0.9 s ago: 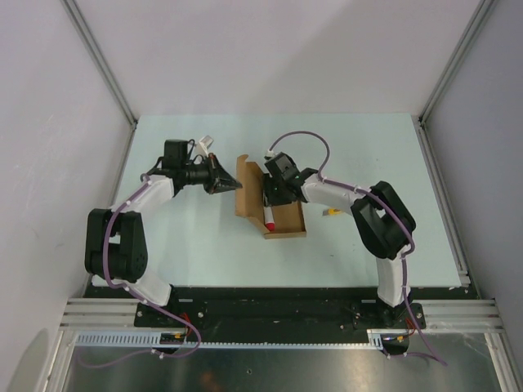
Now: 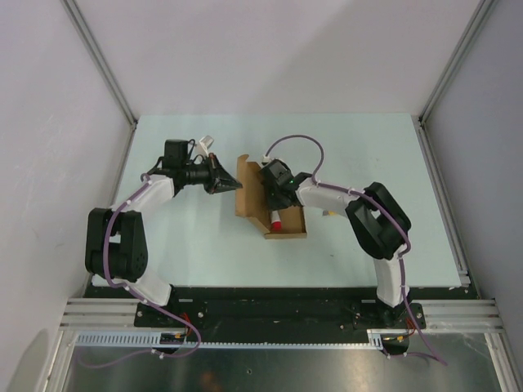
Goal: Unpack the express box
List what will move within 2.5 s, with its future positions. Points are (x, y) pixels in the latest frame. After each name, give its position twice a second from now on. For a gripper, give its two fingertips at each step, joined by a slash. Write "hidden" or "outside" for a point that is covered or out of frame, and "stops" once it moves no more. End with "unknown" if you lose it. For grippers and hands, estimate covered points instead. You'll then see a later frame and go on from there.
white tube with red cap: (274, 209) (307, 187) (325, 182) (329, 185) stops
robot's left gripper: (242, 186)/(242, 186) (240, 185)/(240, 185) (238, 184)/(238, 183) (234, 180)/(243, 173) (216, 169)/(231, 162) (201, 174)/(218, 171)
robot's right gripper: (271, 207)/(274, 206) (309, 168)/(312, 168) (323, 184)/(331, 184) (319, 175)/(338, 177) (337, 146)/(361, 154) (357, 155)/(383, 167)

